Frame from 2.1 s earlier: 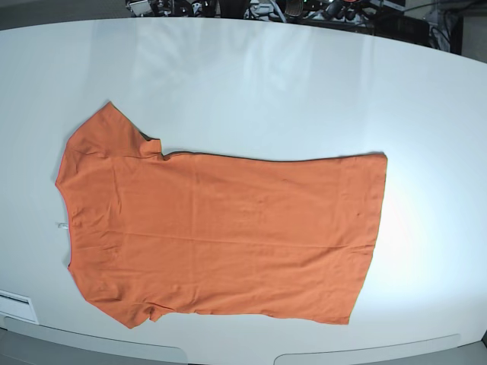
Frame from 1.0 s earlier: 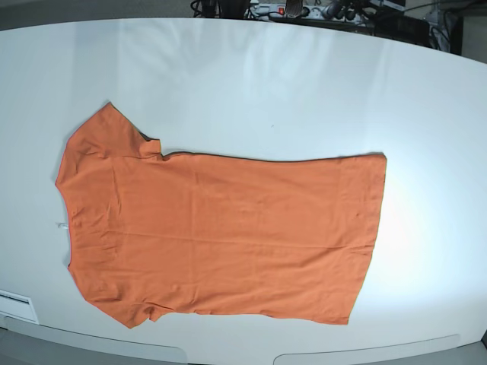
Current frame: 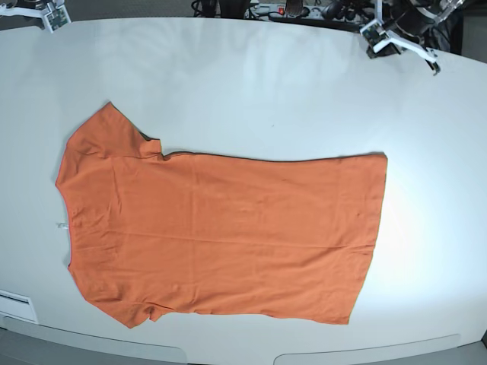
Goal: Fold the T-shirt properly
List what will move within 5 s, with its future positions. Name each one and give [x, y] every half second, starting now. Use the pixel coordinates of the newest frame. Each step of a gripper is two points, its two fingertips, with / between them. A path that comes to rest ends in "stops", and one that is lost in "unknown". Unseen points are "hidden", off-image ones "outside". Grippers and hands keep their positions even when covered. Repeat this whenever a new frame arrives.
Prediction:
orange T-shirt: [212, 228] [212, 228] [212, 228] [212, 228] [212, 228] [212, 228] [212, 228] [211, 228] [207, 212] [200, 189] [197, 170]
robot's left gripper: [375, 67]/[374, 66] [388, 134]/[388, 134] [377, 160]/[375, 134] [356, 174]/[358, 149] [358, 158]/[358, 157] [358, 157]/[358, 156] [358, 157]/[358, 156] [358, 160]/[358, 159] [371, 147]/[371, 146] [363, 138]/[363, 137] [367, 125]/[367, 123]
robot's right gripper: [42, 29]/[41, 30] [68, 112]/[67, 113] [68, 111]/[67, 112] [68, 110]/[67, 111] [64, 118]/[63, 118] [63, 146]/[45, 155] [80, 153]/[63, 162] [73, 156]/[71, 157] [68, 149]/[66, 151] [41, 112]/[40, 113] [45, 82]/[44, 84]

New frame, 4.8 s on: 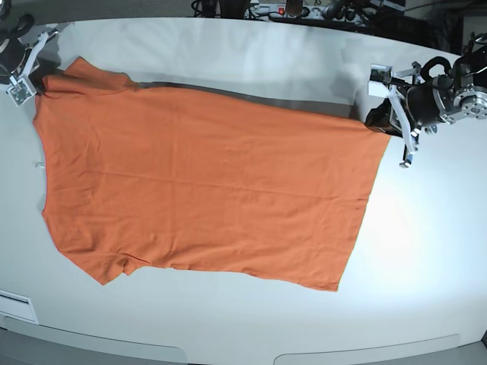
orange T-shirt: [196, 177] [199, 160] [200, 155] [200, 162] [201, 168] [201, 173] [200, 174] [200, 175] [199, 176] [199, 176] [202, 170]
robot's left gripper: [366, 131]/[366, 130] [362, 91]/[363, 89] [361, 94]/[362, 93] [347, 102]/[347, 101] [351, 128]/[351, 127] [346, 145]/[346, 144] [341, 144]/[341, 143] [349, 156]/[349, 155] [379, 216]/[367, 203] [336, 170]/[336, 170] [330, 124]/[330, 124]
robot's right gripper: [44, 93]/[42, 94] [44, 78]/[43, 80] [44, 94]/[42, 95] [44, 119]/[42, 121] [53, 129]/[51, 130] [51, 131]/[49, 132] [48, 141]/[46, 142] [45, 140]/[43, 141] [53, 156]/[31, 162] [71, 142]/[70, 143] [89, 116]/[88, 116]

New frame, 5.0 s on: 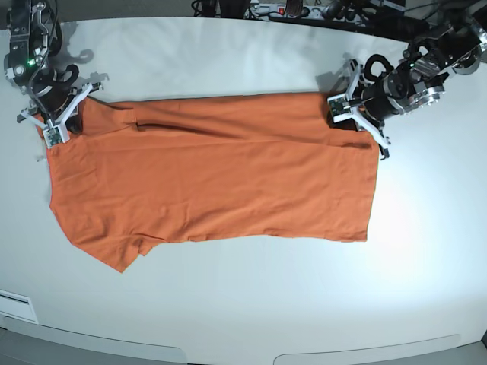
orange T-shirt: [202, 170] [197, 127] [194, 116] stops
robot's left gripper: [330, 124]/[330, 124] [329, 85]/[329, 84] [333, 85]/[333, 84] [333, 86]/[333, 86] [336, 125]/[336, 125] [412, 232]/[411, 232] [403, 222]/[399, 222] [357, 196]/[347, 193] [347, 187]/[337, 183] [348, 198]/[334, 191] [376, 208]/[362, 204]
robot's right gripper: [89, 116]/[88, 116] [79, 64]/[78, 65] [71, 55]/[70, 56] [74, 50]/[73, 51] [47, 90]/[46, 91] [29, 100]/[28, 101] [36, 100]/[19, 106] [33, 111]/[15, 116] [37, 109]/[19, 114] stops

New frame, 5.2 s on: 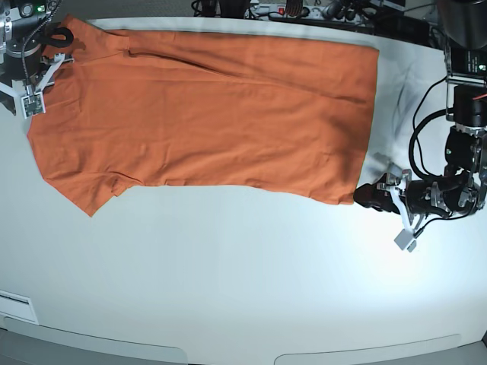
orange T-shirt: [194, 113] [194, 113] [194, 113] [194, 113] [194, 113] [194, 113] [194, 113] [194, 113] [197, 112] [201, 109] [205, 101]
robot's left gripper: [370, 205]/[357, 201] [366, 196]/[353, 191] [356, 197]/[343, 191] [346, 187]/[345, 186] [342, 193]/[341, 193] [335, 192]/[335, 191] [335, 192]/[335, 191] [335, 192]/[335, 191] [338, 209]/[337, 208] [336, 171]/[336, 171] [370, 175]/[369, 174]
robot's right gripper: [37, 109]/[19, 114] [37, 111]/[19, 115] [37, 111]/[19, 115] [36, 115]/[18, 119] [59, 153]/[40, 159] [65, 194]/[44, 196] [67, 197]/[52, 194] [71, 186]/[65, 185] [73, 190]/[72, 190] [61, 162]/[60, 163] [48, 147]/[47, 148]

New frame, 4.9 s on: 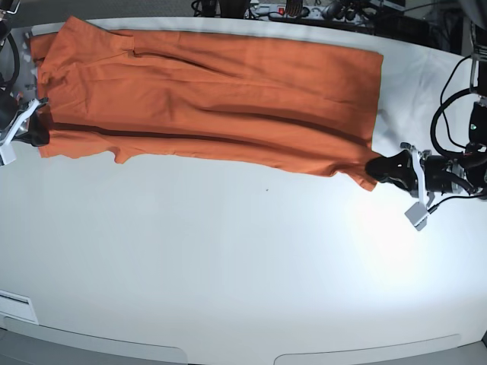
orange T-shirt: [204, 100] [207, 103] [205, 101] [204, 93] [199, 85] [200, 80] stops
robot's left gripper: [369, 175]/[369, 174] [371, 188]/[371, 187] [348, 161]/[348, 160] [356, 153]/[355, 152] [371, 141]/[370, 140] [371, 110]/[370, 109] [375, 110]/[373, 105] [387, 125]/[377, 111] [388, 126]/[378, 112] [395, 151]/[394, 151] [352, 91]/[352, 91]
robot's right gripper: [48, 146]/[47, 147] [45, 151]/[44, 152] [48, 158]/[46, 158] [42, 134]/[40, 134] [28, 139]/[27, 139] [32, 125]/[30, 126] [32, 121]/[31, 121] [41, 116]/[36, 118] [65, 122]/[50, 129] [67, 118]/[67, 118] [71, 98]/[70, 98]

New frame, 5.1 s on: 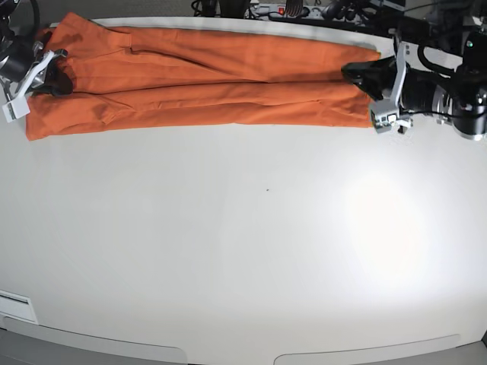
orange T-shirt: [197, 79] [197, 79] [192, 106] [188, 127] [190, 126] [190, 125] [190, 125] [193, 125] [206, 125] [208, 125] [203, 125]
robot's left gripper: [346, 75]/[345, 75] [339, 78]/[339, 78] [338, 108]/[338, 107] [322, 127]/[322, 127] [336, 133]/[336, 133] [404, 160]/[403, 159] [382, 145]/[364, 143] [341, 138]/[337, 137] [364, 143]/[362, 142] [359, 141]/[357, 141] [353, 155]/[351, 154]
robot's right gripper: [71, 93]/[70, 93] [78, 84]/[77, 85] [80, 97]/[79, 98] [73, 126]/[72, 126] [73, 133]/[70, 134] [69, 134]/[54, 140] [60, 139]/[42, 144] [58, 140]/[40, 145] [57, 148]/[56, 148] [65, 135]/[64, 136] [63, 130]/[63, 131]

